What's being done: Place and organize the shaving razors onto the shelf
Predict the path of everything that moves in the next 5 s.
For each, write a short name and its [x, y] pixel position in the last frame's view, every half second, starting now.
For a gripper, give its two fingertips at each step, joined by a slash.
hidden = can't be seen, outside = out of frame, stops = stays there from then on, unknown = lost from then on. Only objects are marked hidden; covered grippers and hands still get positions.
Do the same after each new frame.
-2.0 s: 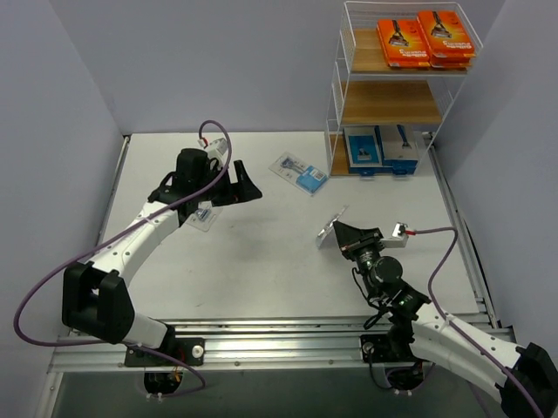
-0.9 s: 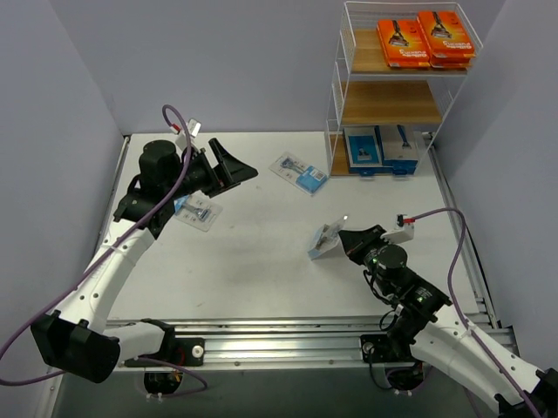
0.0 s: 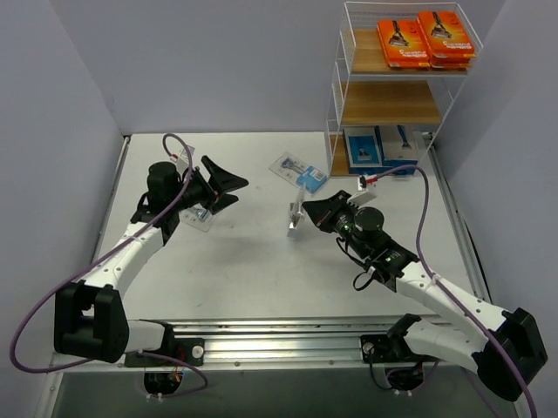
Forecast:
clear and blue razor blister pack: [296, 212] [280, 211] [293, 208] [289, 220] [290, 228] [297, 250] [316, 273] [316, 273] [316, 273] [316, 273] [312, 268]
robot's left gripper: [238, 197]/[247, 181] [267, 225]/[271, 203] [269, 234]/[271, 209] [283, 236]/[284, 209] [287, 232]/[289, 205] [267, 228]/[277, 208] [271, 239]/[287, 223] [235, 206]/[254, 194] [216, 198]/[239, 191] stops
robot's right gripper: [303, 203]/[305, 203] [285, 206]/[287, 206] [294, 200]/[295, 201] [291, 210]/[293, 211] [292, 221]/[293, 222] [326, 240]/[330, 248] [349, 261]/[358, 272] [321, 257]/[343, 258] [315, 256]/[323, 254] [313, 270]/[321, 267] [311, 271]/[318, 269]

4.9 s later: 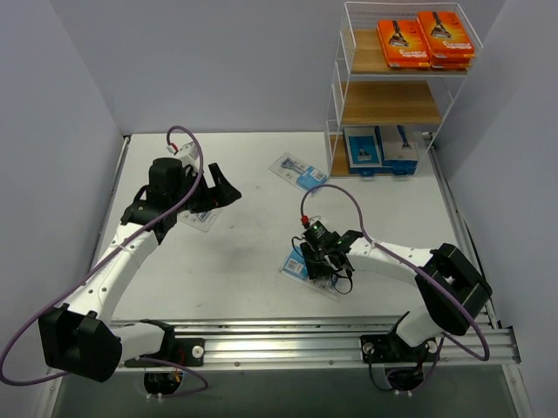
clear and blue razor blister pack: [314, 272] [307, 258] [283, 227] [256, 222] [242, 225] [227, 210] [238, 197] [251, 196] [258, 199] [260, 199] [263, 199]
robot's left gripper: [217, 199]/[240, 193] [220, 202]/[242, 196] [237, 211]/[254, 201] [242, 209]/[258, 200] [246, 208]/[250, 206] [218, 185]/[221, 182] [227, 172]/[226, 168] [243, 176]/[242, 173] [248, 180]/[247, 176] [249, 180]/[247, 176] [254, 180]/[252, 176]
robot's right gripper: [312, 274]/[324, 271] [307, 262]/[311, 261] [282, 221]/[286, 221] [254, 224]/[258, 224] [243, 229]/[250, 228] [269, 217]/[282, 220] [279, 213]/[284, 220] [262, 212]/[268, 218] [259, 215]/[263, 219] [257, 218]/[260, 221] [260, 221]/[261, 223]

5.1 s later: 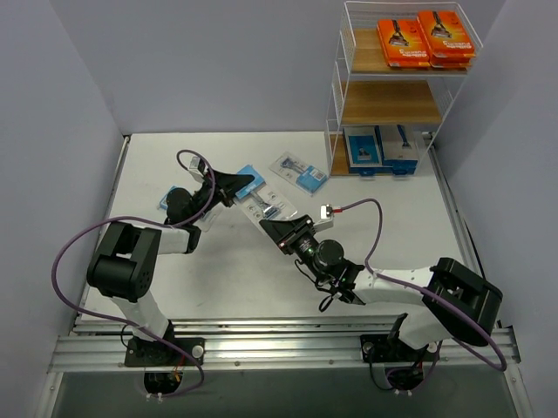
clear and blue razor blister pack: [263, 199] [278, 200] [320, 187] [380, 174] [404, 149] [417, 120] [419, 109] [418, 104] [418, 109] stops
robot's left gripper: [254, 180]/[253, 176] [255, 182]/[254, 169] [229, 175]/[245, 165] [230, 196]/[253, 195] [230, 197]/[253, 197] [233, 198]/[256, 198] stops
robot's right gripper: [261, 221]/[262, 223] [276, 220]/[277, 222] [316, 207]/[317, 209] [369, 191]/[370, 193] [396, 159]/[398, 162] [407, 137]/[408, 141] [409, 121]/[409, 124] [411, 108]/[413, 120] [412, 119]/[414, 136] [410, 121]/[414, 137] [416, 119]/[420, 135]

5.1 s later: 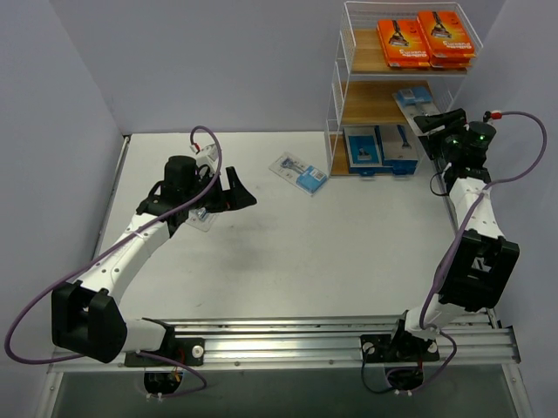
clear and blue razor blister pack: [419, 111] [419, 118] [419, 118] [419, 118] [419, 118] [419, 118] [418, 116] [418, 109] [417, 104] [414, 101] [413, 98]
robot's left gripper: [234, 202]/[255, 200] [221, 199]/[245, 197] [204, 194]/[231, 192] [208, 193]/[235, 192] [211, 193]/[236, 192] [212, 194]/[238, 193] [213, 195]/[239, 194] [214, 195]/[239, 194] [214, 196]/[240, 195] [218, 197]/[243, 196] [220, 198]/[245, 198]
robot's right gripper: [416, 119]/[420, 135] [410, 128]/[417, 146] [417, 133]/[422, 148] [419, 134]/[423, 146] [418, 136]/[422, 147] [415, 140]/[419, 150] [417, 134]/[419, 140] [416, 128]/[416, 131] [417, 121]/[417, 124] [412, 113]/[412, 116] [412, 115]/[411, 118]

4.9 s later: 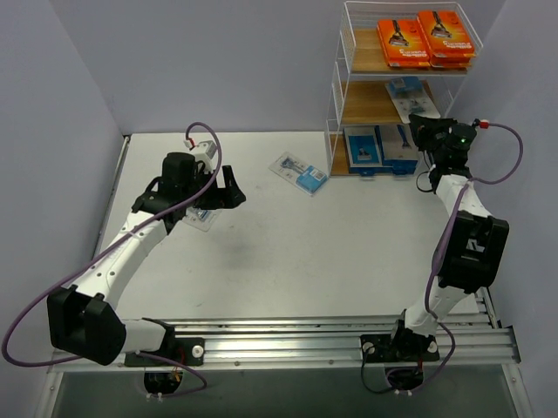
robot's left gripper: [220, 198]/[245, 197] [221, 199]/[246, 198] [222, 200]/[246, 199] [222, 200]/[247, 200] [222, 200]/[247, 200] [222, 201]/[247, 200] [223, 202]/[247, 201] [223, 202]/[247, 201] [213, 195]/[239, 194] [182, 188]/[212, 187] [138, 195]/[173, 186]
robot's right gripper: [411, 116]/[411, 119] [413, 116]/[412, 119] [417, 115]/[416, 118] [416, 112]/[416, 116] [419, 104]/[417, 115] [420, 98]/[418, 117] [421, 97]/[421, 120] [418, 108]/[420, 134] [370, 140]/[381, 160] [283, 186]/[302, 187] [223, 201]/[240, 195]

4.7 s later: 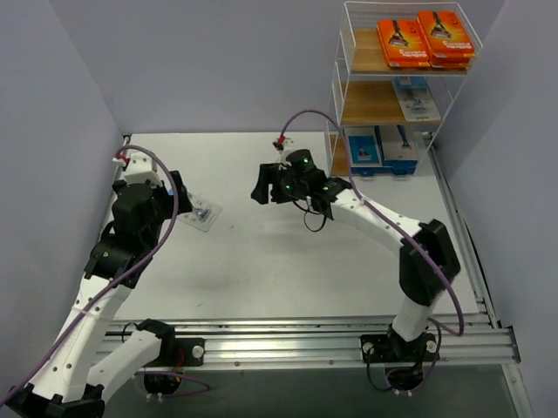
clear and blue razor blister pack: [190, 208] [190, 208] [190, 208] [190, 208] [190, 210] [214, 223] [266, 232] [297, 234] [312, 231] [311, 237] [311, 237]
robot's left gripper: [151, 192]/[184, 187] [142, 195]/[177, 187] [149, 194]/[184, 188] [153, 194]/[188, 189] [155, 194]/[190, 190] [162, 193]/[196, 190] [177, 195]/[209, 194] [184, 198]/[216, 198] [187, 199]/[218, 199] stops
robot's right gripper: [252, 195]/[270, 193] [204, 202]/[221, 194] [192, 214]/[210, 203] [190, 212]/[206, 202] [194, 217]/[203, 210] [221, 231]/[230, 224] [272, 239]/[282, 235] [308, 241]/[319, 238] [314, 236]/[327, 234] [313, 241]/[326, 239] [311, 243]/[321, 241]

